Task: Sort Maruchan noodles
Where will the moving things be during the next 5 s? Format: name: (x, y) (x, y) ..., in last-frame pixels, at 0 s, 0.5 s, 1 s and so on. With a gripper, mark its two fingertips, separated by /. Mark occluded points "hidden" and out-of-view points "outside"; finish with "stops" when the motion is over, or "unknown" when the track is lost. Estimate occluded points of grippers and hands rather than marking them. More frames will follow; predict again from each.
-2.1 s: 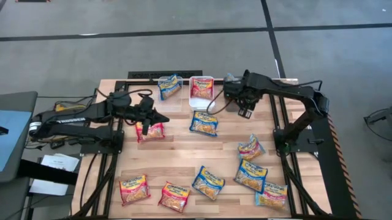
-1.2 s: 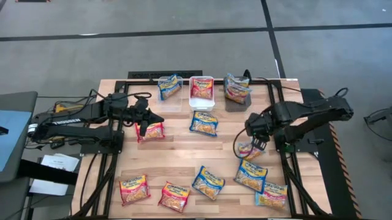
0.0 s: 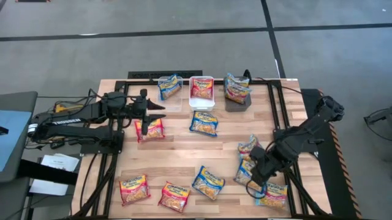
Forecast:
blue noodle packet: (251, 176) (251, 176) (251, 176) (251, 176) (251, 177) (249, 177) (248, 177) (247, 177) (246, 176) (245, 175) (241, 170)
robot's left gripper: (165, 108)/(166, 115) (165, 100)/(166, 110) (165, 103)/(166, 112) (165, 104)/(166, 113) (165, 103)/(166, 112) (165, 103)/(166, 112) (165, 103)/(166, 112) (164, 95)/(167, 103) (174, 84)/(177, 92) (181, 82)/(184, 89) (178, 91)/(181, 96)
robot's right gripper: (261, 175)/(267, 167) (256, 186)/(261, 178) (251, 182)/(255, 174) (250, 183)/(254, 175) (251, 183)/(254, 176) (252, 180)/(252, 180) (248, 179)/(248, 179) (247, 179)/(247, 179) (247, 178)/(247, 178) (247, 177)/(247, 177) (243, 172)/(243, 172)

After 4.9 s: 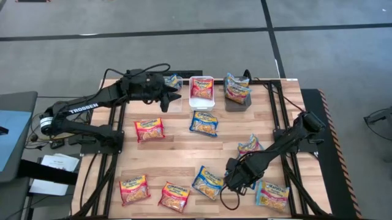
blue noodle packet: (243, 172) (233, 158) (222, 142) (218, 133) (216, 129) (214, 126) (210, 126) (209, 125) stops
robot's left gripper: (178, 90)/(181, 95) (178, 93)/(181, 98) (179, 93)/(181, 97) (189, 102)/(192, 106) (198, 113)/(199, 116) (202, 118)/(204, 122) (203, 121)/(204, 125) (203, 123)/(204, 127) stops
robot's right gripper: (244, 174)/(244, 174) (237, 162)/(237, 161) (227, 144)/(227, 144) (224, 135)/(224, 135) (222, 130)/(222, 130) (220, 129)/(220, 129) (215, 130)/(215, 130) (212, 130)/(212, 129) stops

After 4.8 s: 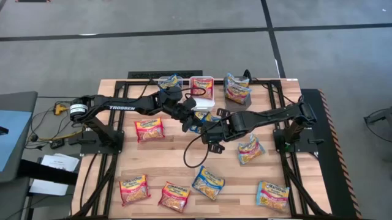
blue noodle packet: (208, 125) (207, 124) (206, 124) (203, 122) (193, 117) (183, 110) (178, 100) (176, 90) (173, 80) (170, 79) (172, 84)
robot's left gripper: (204, 124)/(204, 125) (204, 127)/(204, 127) (204, 126)/(204, 126) (199, 123)/(199, 123) (186, 116)/(186, 116) (177, 112)/(177, 112) (172, 101)/(172, 101) (169, 93)/(169, 93) (168, 84)/(168, 84) (166, 84)/(166, 84) (169, 87)/(169, 87)
robot's right gripper: (212, 130)/(212, 129) (212, 131)/(212, 128) (213, 132)/(215, 125) (216, 126)/(218, 117) (213, 118)/(213, 109) (200, 110)/(199, 101) (199, 105)/(197, 96) (195, 102)/(194, 93) stops

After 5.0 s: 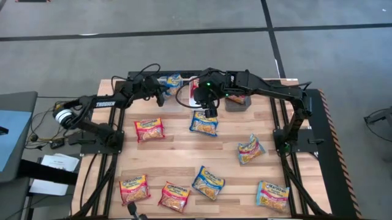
blue noodle packet: (172, 84) (173, 86) (173, 86) (171, 86) (170, 89) (169, 92) (169, 94) stops
robot's left gripper: (169, 87)/(169, 87) (168, 87)/(168, 88) (166, 90)/(168, 93) (162, 90)/(166, 94) (159, 91)/(163, 95) (158, 88)/(162, 92) (155, 82)/(159, 87) (154, 84)/(158, 88) (157, 95)/(157, 99) (157, 95)/(157, 98) (155, 91)/(156, 94)
robot's right gripper: (196, 104)/(194, 95) (197, 104)/(196, 96) (197, 105)/(196, 96) (197, 105)/(196, 96) (199, 106)/(198, 97) (199, 106)/(198, 97) (198, 107)/(198, 98) (214, 120)/(214, 111) (231, 126)/(231, 118) (242, 136)/(243, 128) (246, 135)/(249, 128)

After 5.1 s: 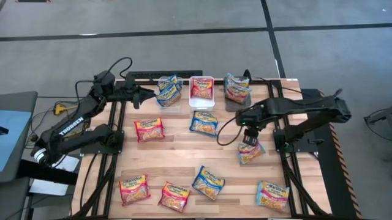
pink-red noodle packet: (150, 130) (150, 130) (150, 130) (150, 130) (150, 130) (150, 130) (150, 130) (152, 131) (159, 133) (162, 134) (164, 134)
robot's left gripper: (154, 91)/(155, 93) (139, 95)/(142, 100) (137, 113)/(139, 118) (143, 123)/(145, 128) (146, 120)/(149, 125) (147, 121)/(150, 127) (148, 125)/(151, 131) (151, 130)/(154, 137) (156, 135)/(157, 138) (161, 139)/(161, 139) (164, 138)/(164, 138)
robot's right gripper: (246, 135)/(249, 127) (247, 134)/(249, 127) (247, 135)/(249, 127) (247, 135)/(249, 127) (246, 135)/(249, 127) (245, 135)/(247, 127) (245, 135)/(247, 127) (245, 135)/(247, 127) (243, 134)/(246, 127) (237, 134)/(241, 127) (225, 133)/(229, 127)

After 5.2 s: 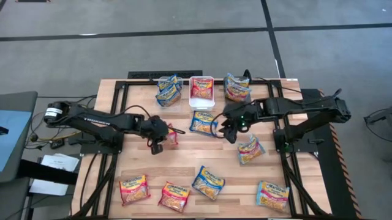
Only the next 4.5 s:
pink-red noodle packet: (165, 134) (172, 131) (177, 126) (177, 122) (175, 121) (174, 119) (175, 116) (176, 113) stops
robot's left gripper: (167, 138)/(167, 138) (173, 134)/(173, 134) (179, 129)/(179, 129) (179, 125)/(179, 125) (176, 123)/(176, 123) (175, 122)/(175, 122) (175, 120)/(175, 120) (177, 116)/(177, 116) stops
robot's right gripper: (218, 131)/(221, 125) (211, 122)/(214, 116) (207, 104)/(211, 98) (196, 97)/(199, 90) (186, 101)/(190, 95) (180, 110)/(183, 104) (180, 112)/(184, 106) (180, 112)/(184, 105) (182, 110)/(186, 104) (184, 108)/(185, 106)

